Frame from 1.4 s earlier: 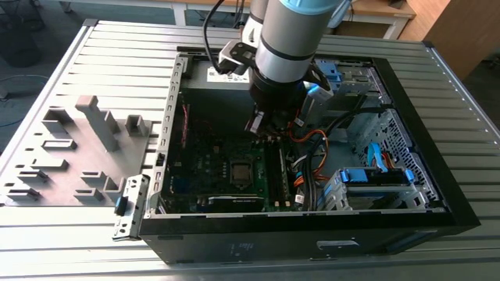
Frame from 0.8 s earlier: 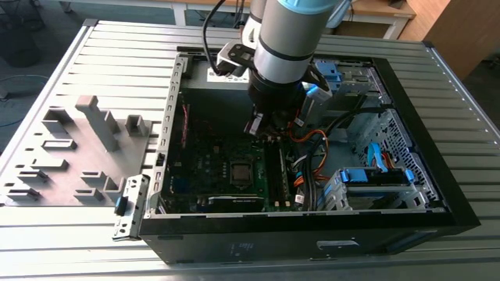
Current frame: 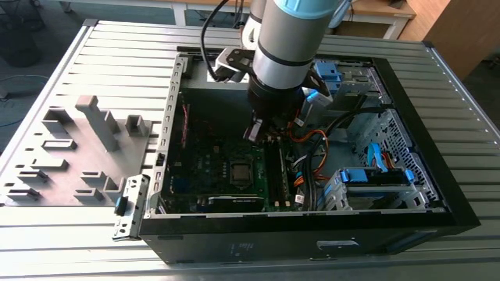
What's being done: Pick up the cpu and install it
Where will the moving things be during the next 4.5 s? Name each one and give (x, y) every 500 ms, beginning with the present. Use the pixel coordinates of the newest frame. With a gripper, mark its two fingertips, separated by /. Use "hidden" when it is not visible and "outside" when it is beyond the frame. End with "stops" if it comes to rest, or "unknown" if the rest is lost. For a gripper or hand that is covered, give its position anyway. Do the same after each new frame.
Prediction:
gripper: (256, 141)/(256, 141) (256, 143)/(255, 143) (256, 143)/(256, 143) (256, 144)/(256, 144) (256, 144)/(256, 144) (256, 144)/(256, 145) (256, 146)/(256, 147) (256, 150)/(256, 150) (256, 152)/(256, 152) (256, 155)/(256, 155)

